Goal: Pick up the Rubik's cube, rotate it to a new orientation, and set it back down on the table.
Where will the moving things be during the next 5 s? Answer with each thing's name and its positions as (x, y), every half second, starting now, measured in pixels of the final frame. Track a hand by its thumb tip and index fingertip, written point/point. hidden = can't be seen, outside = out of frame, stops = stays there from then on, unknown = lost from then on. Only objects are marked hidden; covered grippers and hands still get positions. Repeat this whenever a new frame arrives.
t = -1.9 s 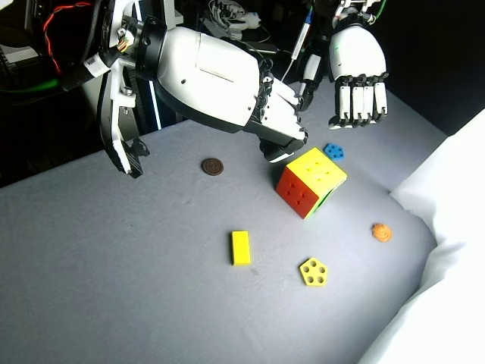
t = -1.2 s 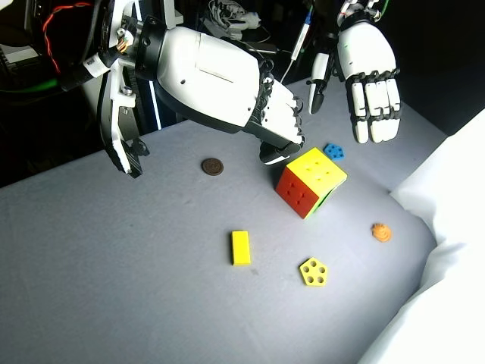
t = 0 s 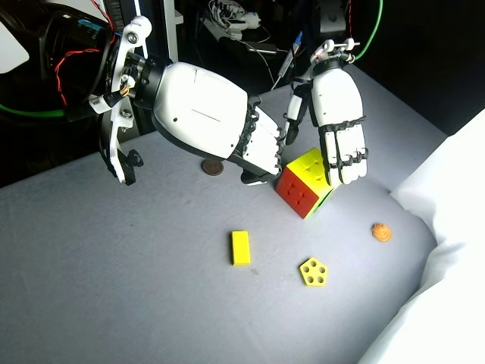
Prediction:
Rubik's cube: (311, 183) (311, 183) (311, 183) (311, 183) (311, 183) (311, 183) (310, 183) (308, 182) (311, 176) (312, 169) (313, 165)
left robot hand: (239, 144)/(273, 154) (240, 143)/(274, 153) (240, 143)/(276, 153) (240, 143)/(275, 152) (240, 142)/(274, 151) (243, 133)/(277, 140) (244, 133)/(280, 137) (246, 134)/(284, 137) (246, 129)/(284, 131) (247, 117)/(289, 116) (246, 115)/(306, 113)
right robot hand: (288, 144)/(335, 187) (292, 152)/(340, 193) (290, 160)/(342, 200) (292, 164)/(343, 204) (294, 165)/(349, 205) (295, 165)/(351, 206) (295, 164)/(349, 205) (295, 162)/(341, 201) (297, 154)/(343, 195) (297, 144)/(346, 187) (298, 139)/(347, 182)

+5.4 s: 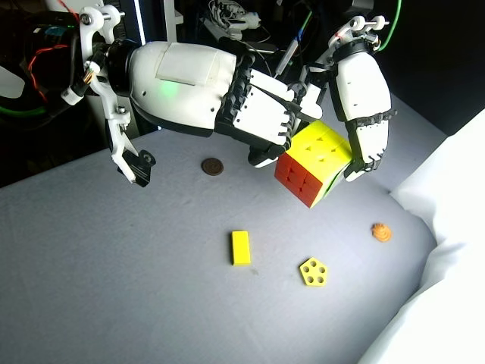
Rubik's cube: (314, 163) (316, 161) (318, 160) (318, 160) (320, 160) (322, 159) (324, 158) (326, 159) (329, 159) (332, 158) (333, 158)
left robot hand: (244, 116)/(321, 115) (239, 117)/(311, 118) (242, 126)/(304, 127) (248, 134)/(302, 136) (245, 138)/(298, 140) (241, 142)/(293, 143) (236, 145)/(287, 146) (239, 147)/(288, 149) (243, 151)/(292, 150) (246, 153)/(293, 152) (247, 158)/(293, 156)
right robot hand: (299, 136)/(348, 180) (300, 134)/(349, 179) (300, 132)/(351, 178) (298, 132)/(352, 178) (298, 133)/(354, 177) (299, 135)/(356, 177) (299, 136)/(358, 177) (301, 137)/(360, 177) (304, 138)/(364, 176) (305, 139)/(367, 175) (305, 139)/(368, 175)

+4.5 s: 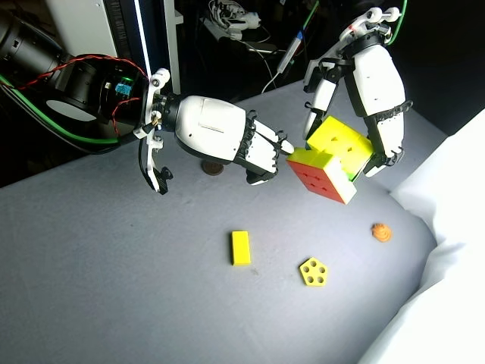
Rubik's cube: (332, 158) (333, 158) (337, 157) (333, 157) (329, 158) (327, 158) (320, 161) (311, 167) (300, 175) (292, 183) (286, 187)
left robot hand: (246, 153)/(293, 152) (247, 158)/(293, 156) (250, 161)/(298, 157) (247, 169)/(295, 170) (244, 176)/(295, 183) (244, 179)/(304, 186) (253, 169)/(311, 172) (259, 165)/(320, 168) (264, 167)/(329, 170) (267, 168)/(336, 171) (267, 168)/(338, 169)
right robot hand: (305, 139)/(367, 175) (305, 139)/(368, 175) (308, 139)/(373, 174) (303, 138)/(367, 175) (300, 137)/(362, 176) (297, 138)/(358, 177) (292, 142)/(350, 180) (286, 147)/(341, 183) (280, 153)/(332, 188) (275, 159)/(324, 194) (270, 164)/(316, 197)

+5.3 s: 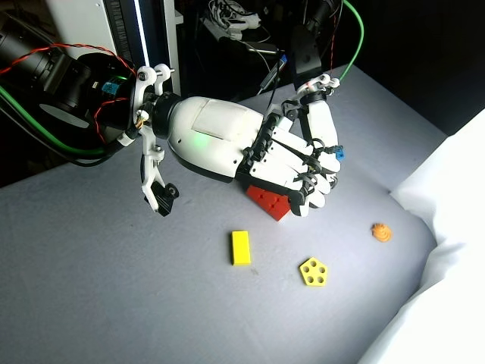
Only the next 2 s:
left robot hand: (268, 168)/(339, 168) (268, 168)/(339, 169) (268, 167)/(339, 169) (270, 165)/(342, 167) (268, 175)/(330, 186)
right robot hand: (267, 165)/(310, 196) (267, 165)/(324, 200) (272, 160)/(342, 201) (284, 144)/(367, 196) (286, 126)/(353, 177)

